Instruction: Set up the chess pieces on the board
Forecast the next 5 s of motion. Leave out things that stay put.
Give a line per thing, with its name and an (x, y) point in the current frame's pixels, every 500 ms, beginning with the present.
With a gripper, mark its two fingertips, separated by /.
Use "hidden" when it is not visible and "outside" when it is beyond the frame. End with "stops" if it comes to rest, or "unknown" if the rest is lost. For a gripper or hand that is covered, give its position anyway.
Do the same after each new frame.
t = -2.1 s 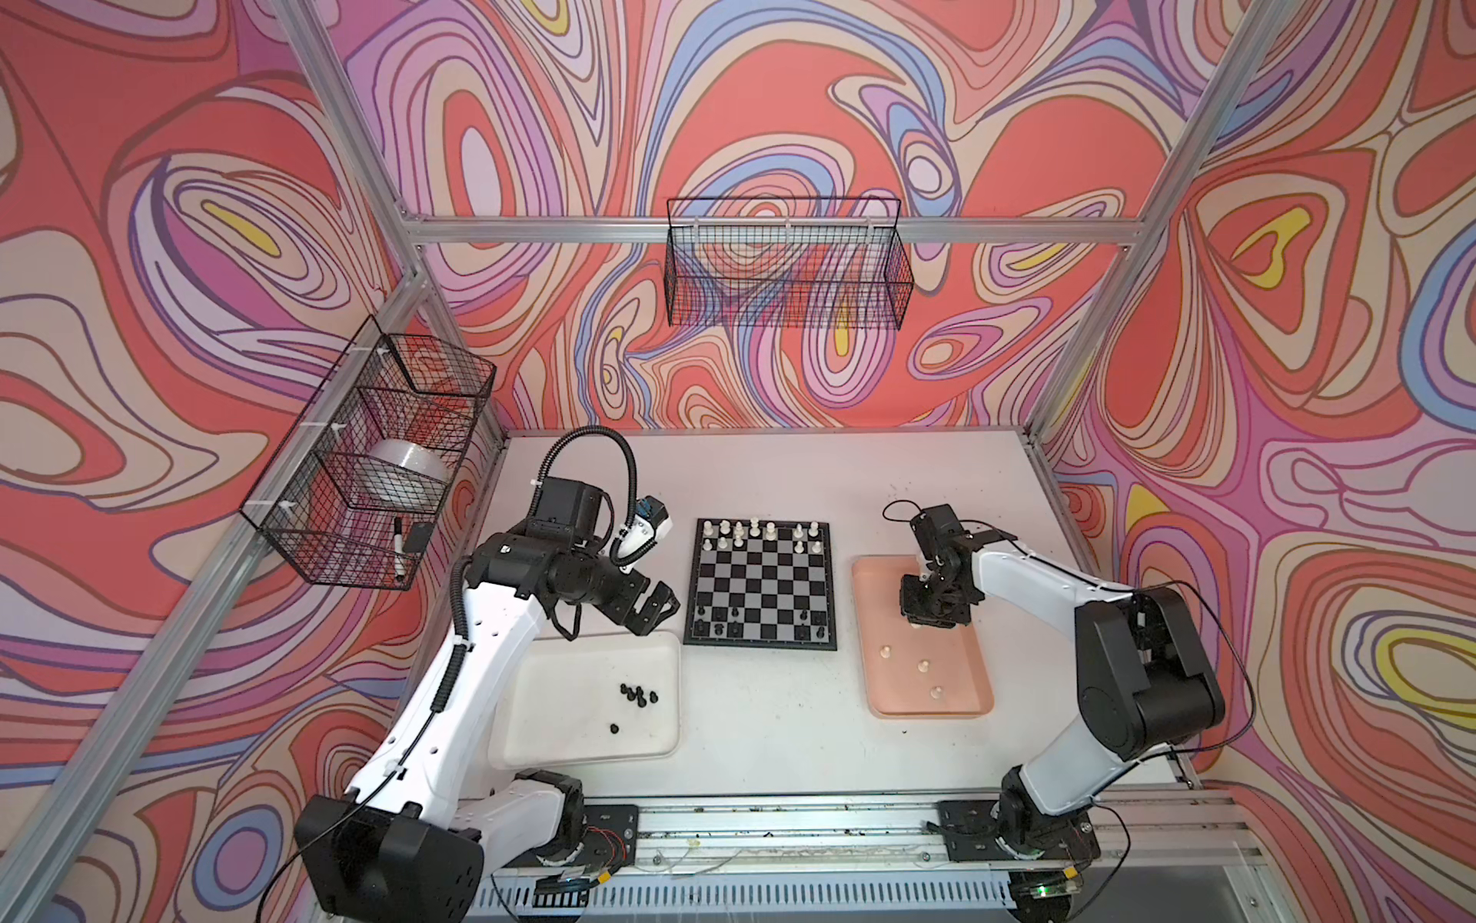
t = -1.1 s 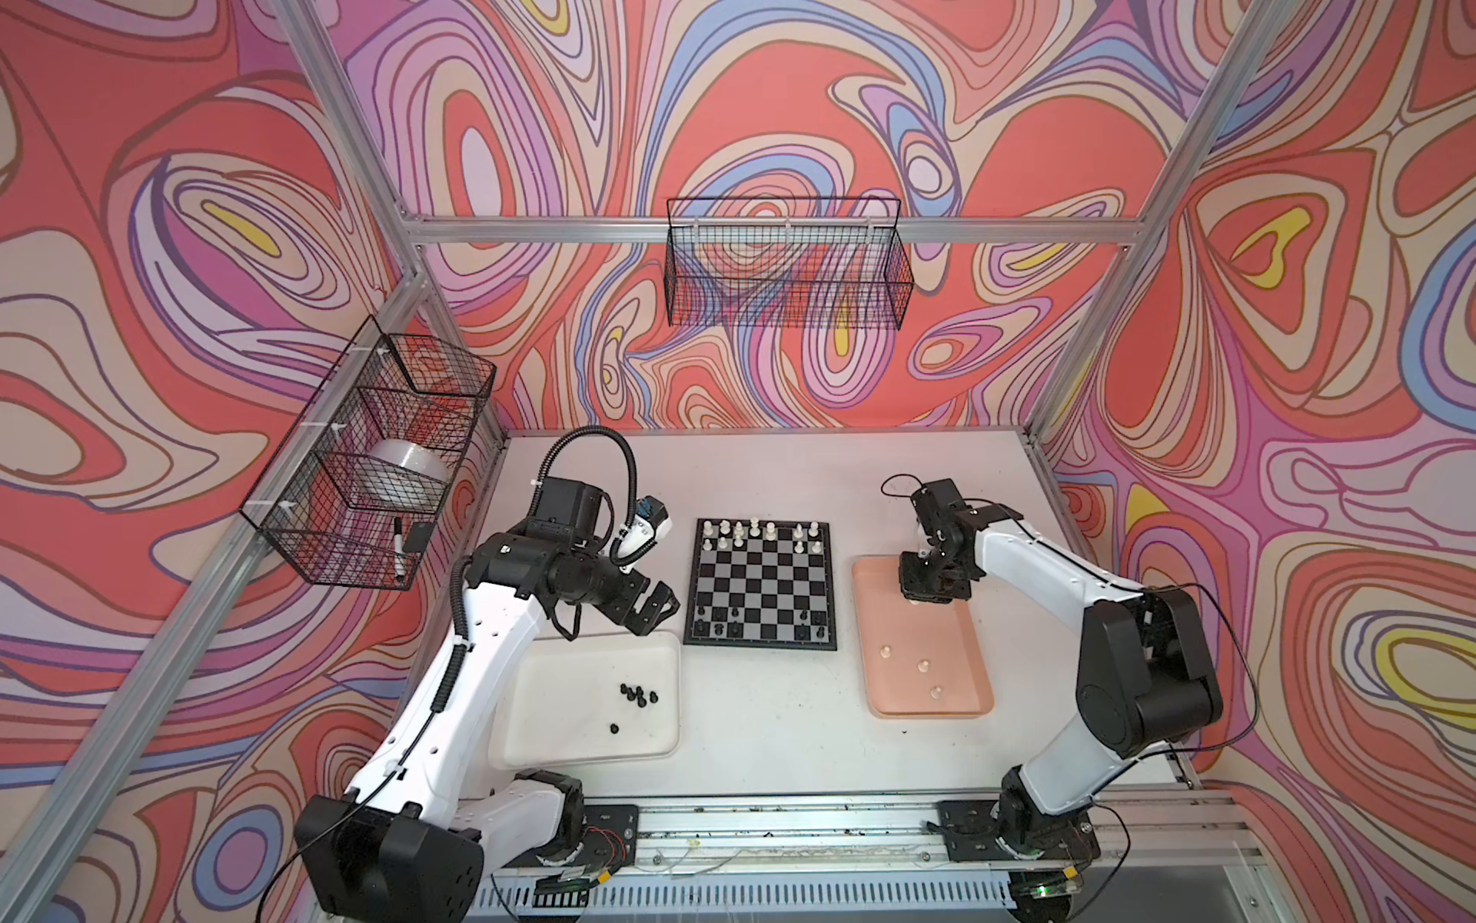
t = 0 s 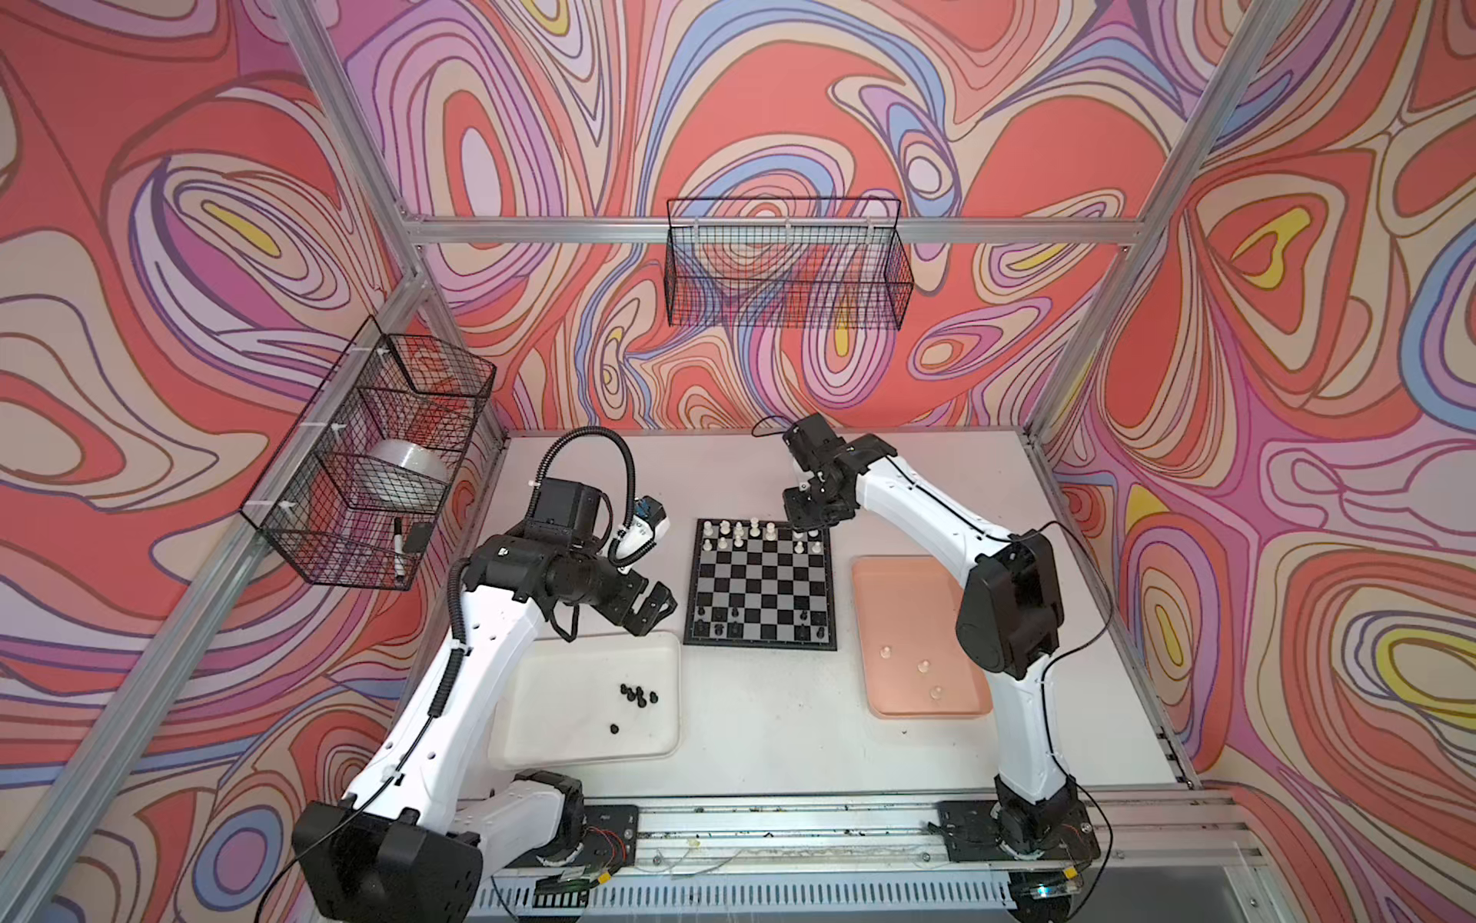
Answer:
robot's right gripper: (803, 521)/(807, 520) (790, 521)/(793, 520) (785, 521)/(788, 520) (783, 522)/(787, 521) (783, 529)/(786, 528) (781, 528)/(787, 527) (779, 524)/(787, 522) (778, 524)/(789, 521) (774, 515)/(787, 511) (776, 480)/(787, 477) (827, 528)/(836, 526)

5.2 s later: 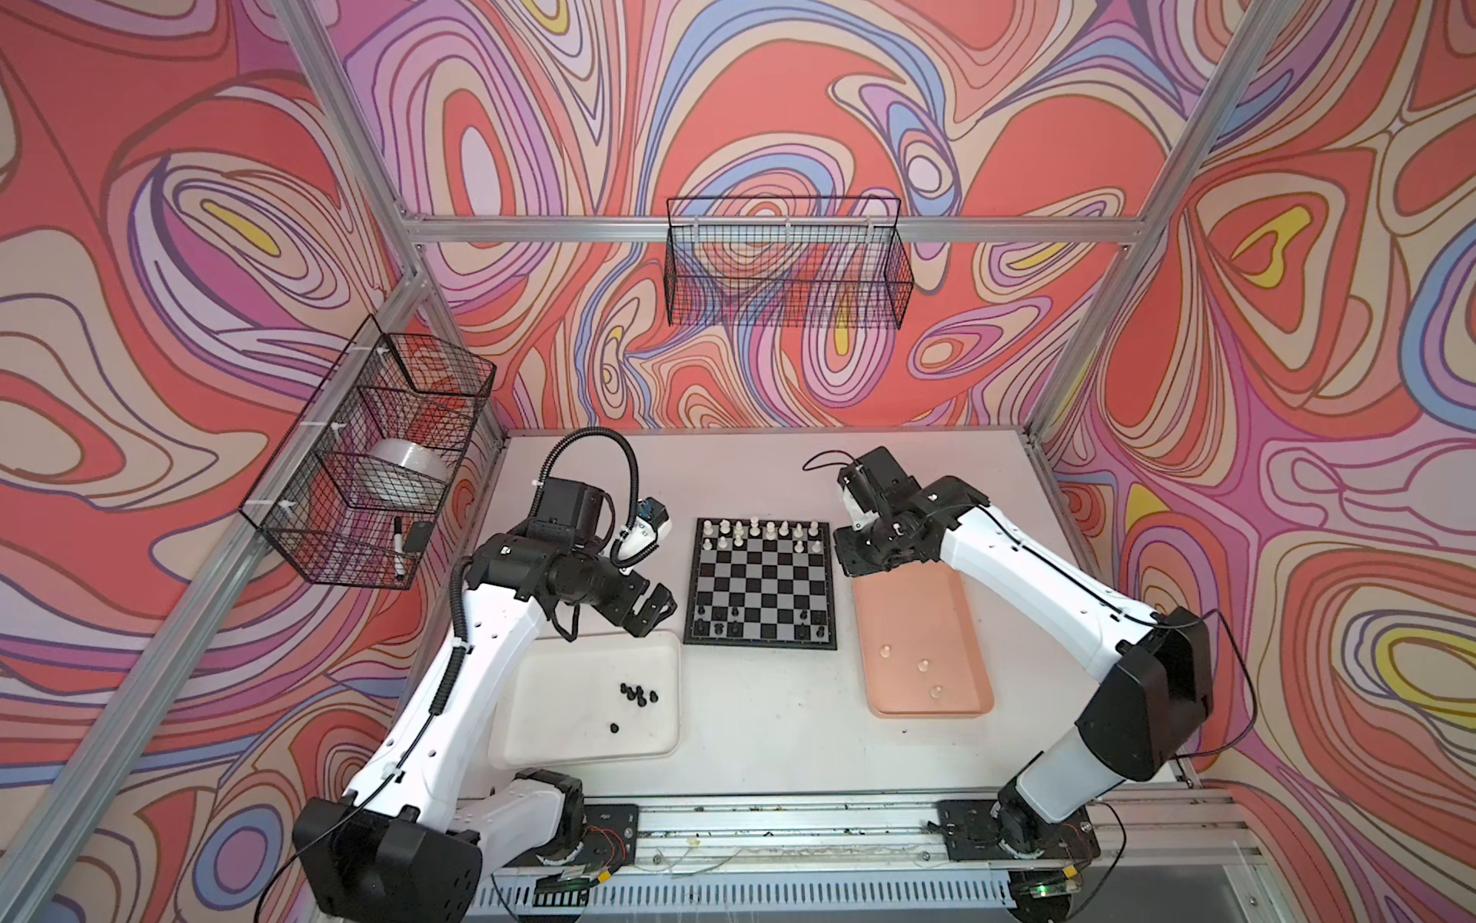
robot's left gripper: (626, 573)/(673, 609) (630, 572)/(676, 607) (633, 572)/(678, 608) (634, 573)/(679, 609) (647, 586)/(686, 624) stops
robot's right gripper: (845, 561)/(855, 559) (868, 609)/(880, 607) (885, 646)/(901, 645) (885, 650)/(898, 650) (880, 651)/(893, 651) (880, 654)/(892, 654) (880, 653)/(888, 653) (883, 654)/(886, 653) (882, 643)/(885, 643) (867, 604)/(871, 603) (808, 561)/(811, 560)

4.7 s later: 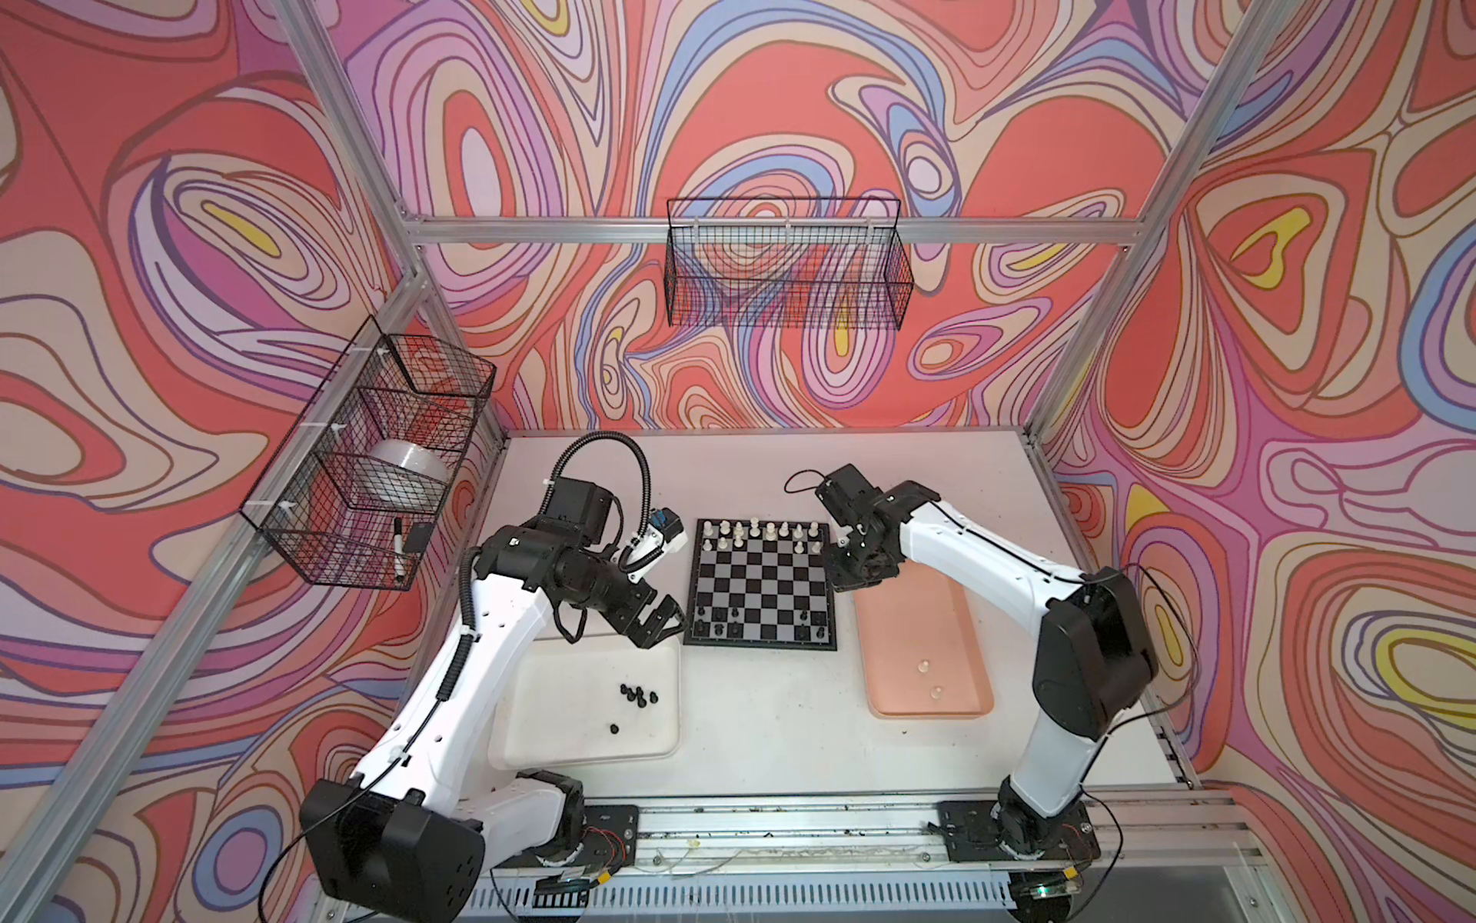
robot's right gripper: (843, 581)/(846, 581) (783, 550)/(786, 549) (763, 542)/(767, 541) (759, 542)/(762, 541) stops

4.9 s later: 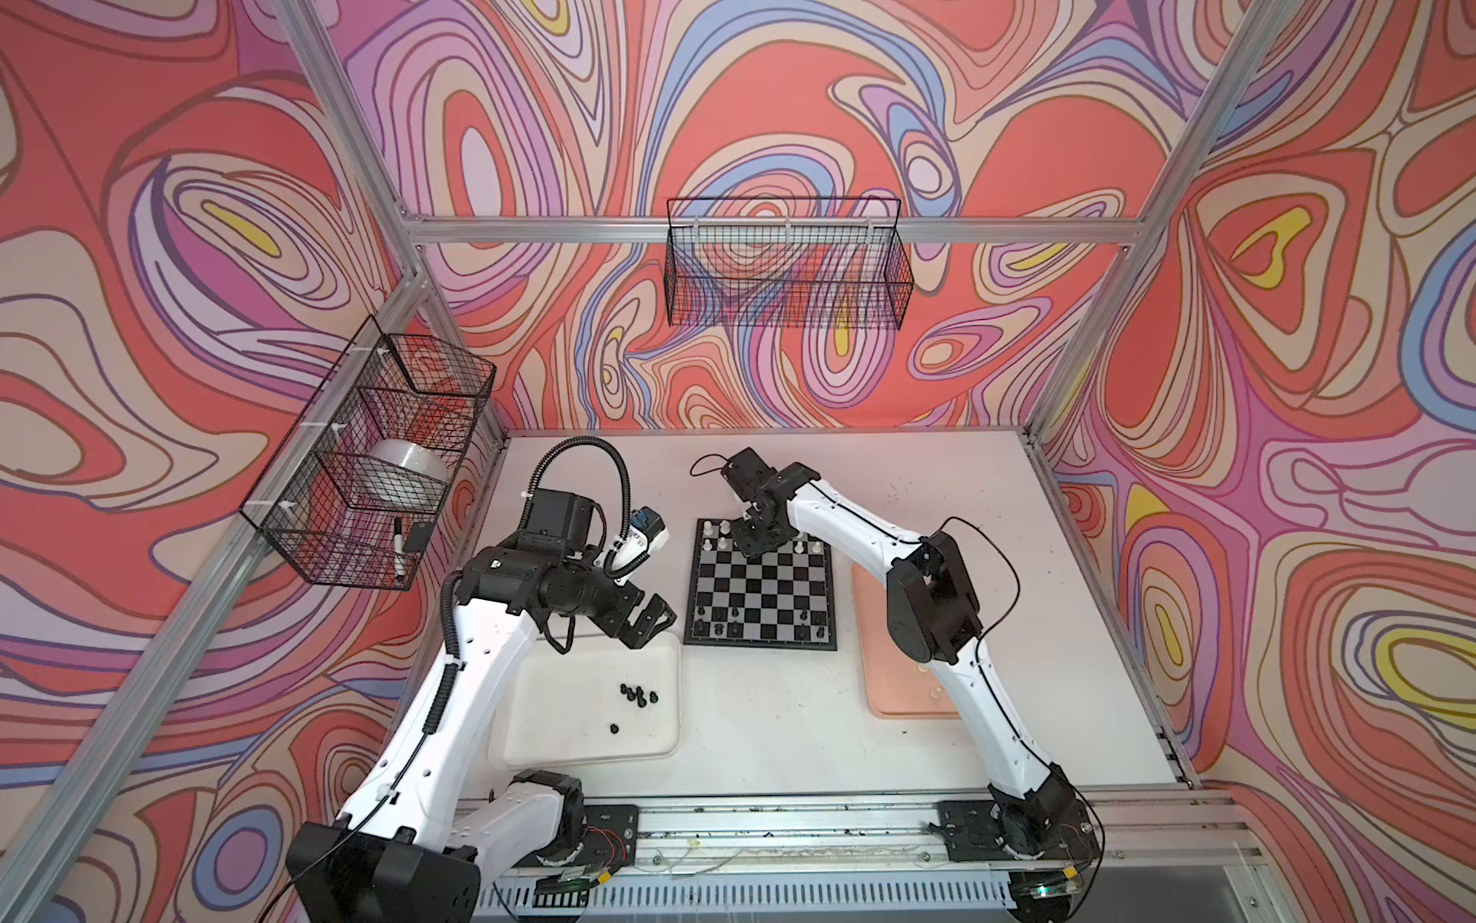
robot's right gripper: (752, 546)/(759, 543) (751, 547)/(761, 542) (748, 553)/(759, 547) (749, 543)/(761, 537) (778, 549)/(788, 544) (895, 609)/(907, 608) (926, 651)/(938, 652) (921, 656)/(934, 658) (919, 664)/(932, 666) stops

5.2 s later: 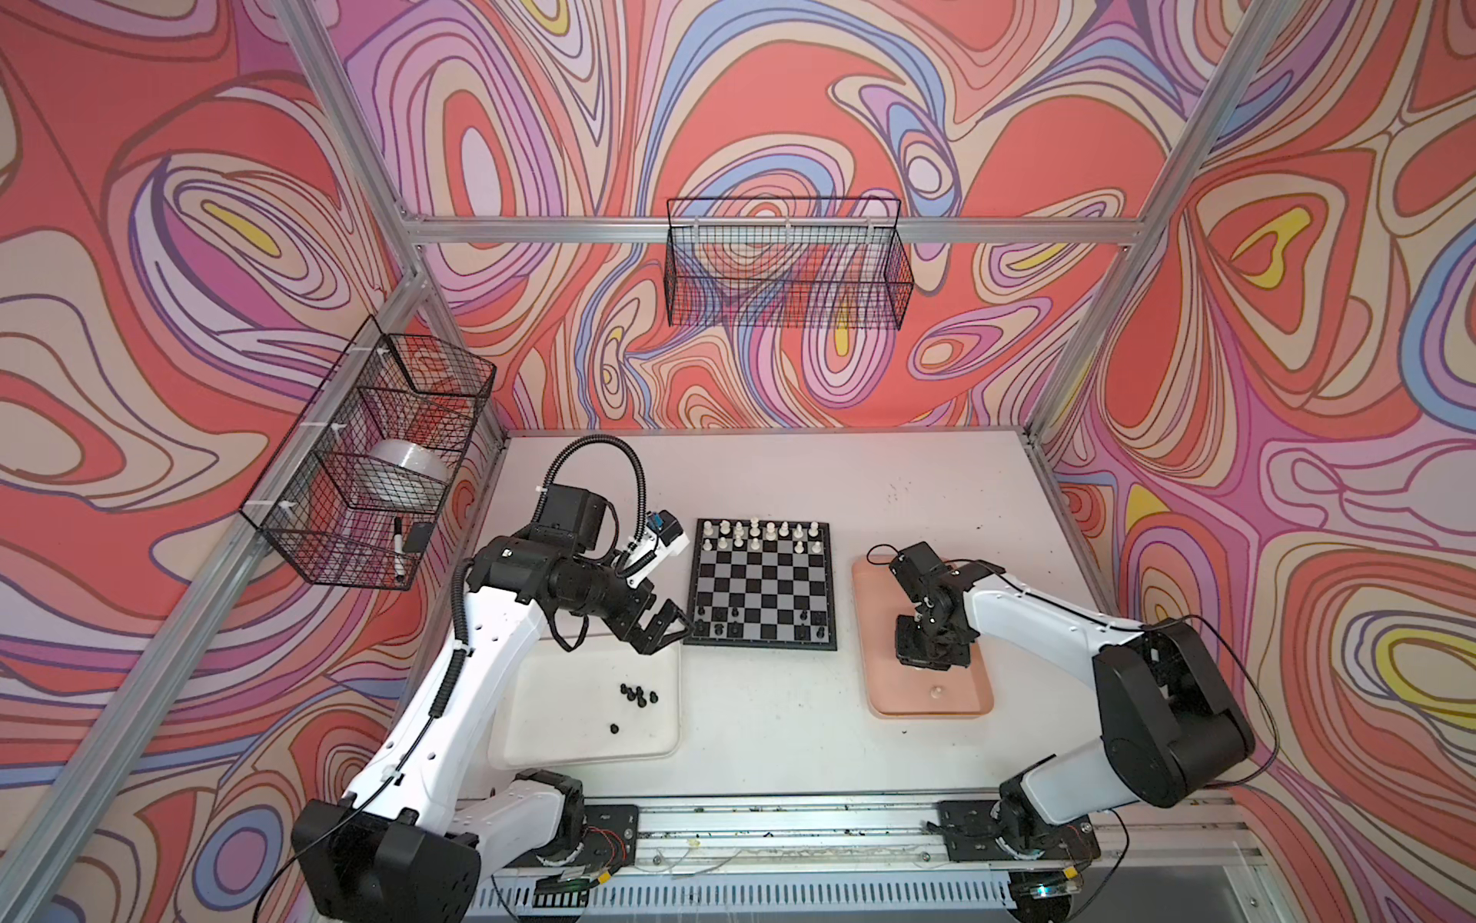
robot's right gripper: (918, 662)/(921, 663) (911, 649)/(914, 649) (876, 610)/(878, 610) (820, 569)/(823, 569) (790, 554)/(792, 554) (777, 549)/(779, 549) stops

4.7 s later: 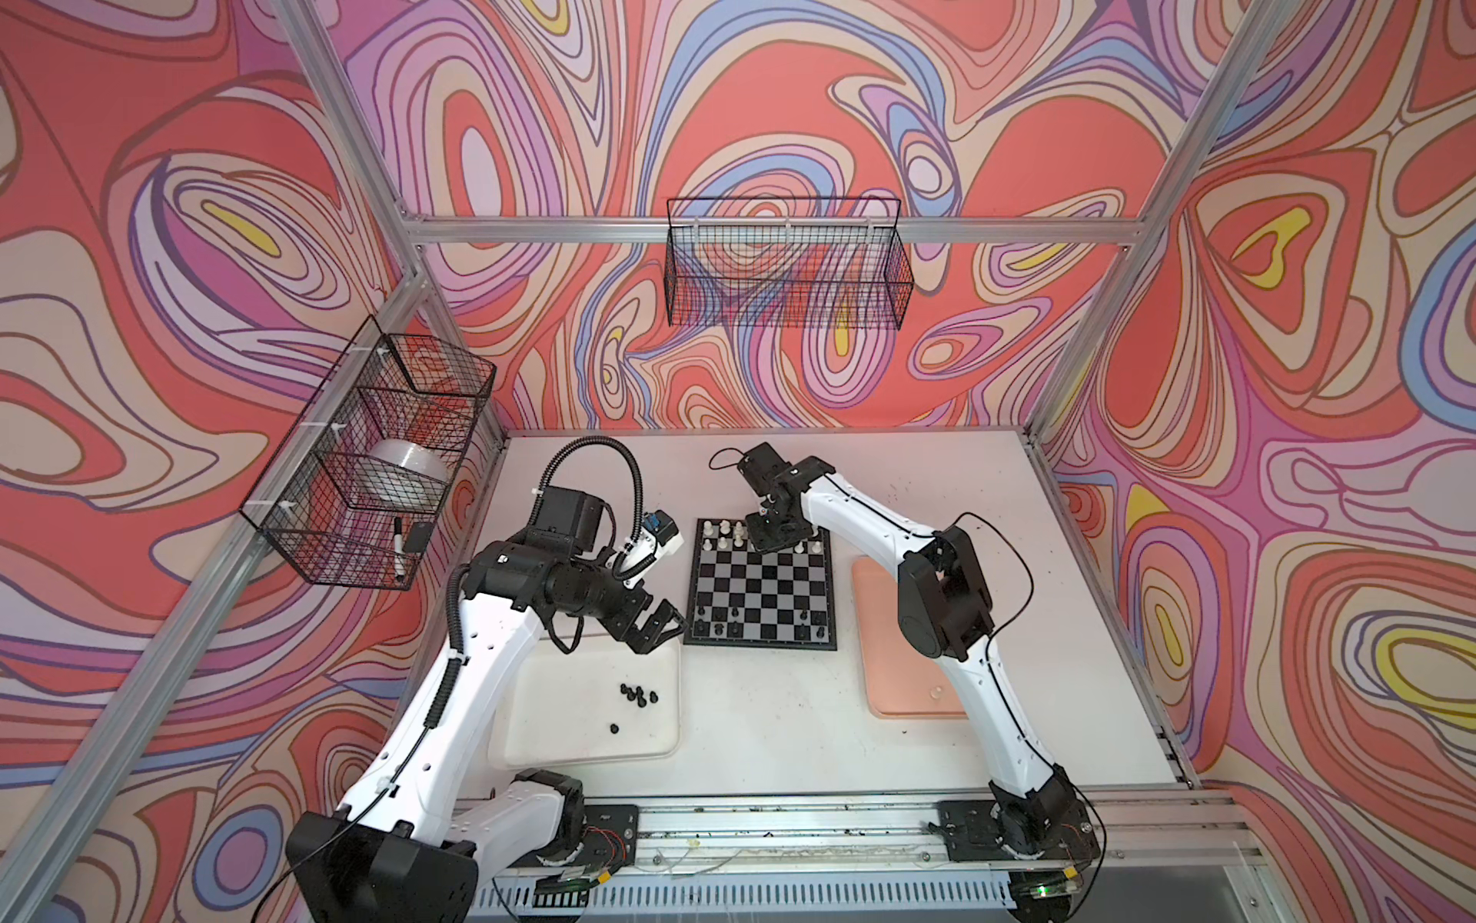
robot's right gripper: (768, 545)/(772, 544) (768, 544)/(772, 543) (764, 541)/(772, 539) (764, 541)/(773, 538) (768, 548)/(777, 546) (769, 547)/(779, 544) (778, 558)/(788, 555) (864, 596)/(875, 595) (933, 656)/(948, 658) (932, 677)/(946, 682) (930, 686)/(944, 691)

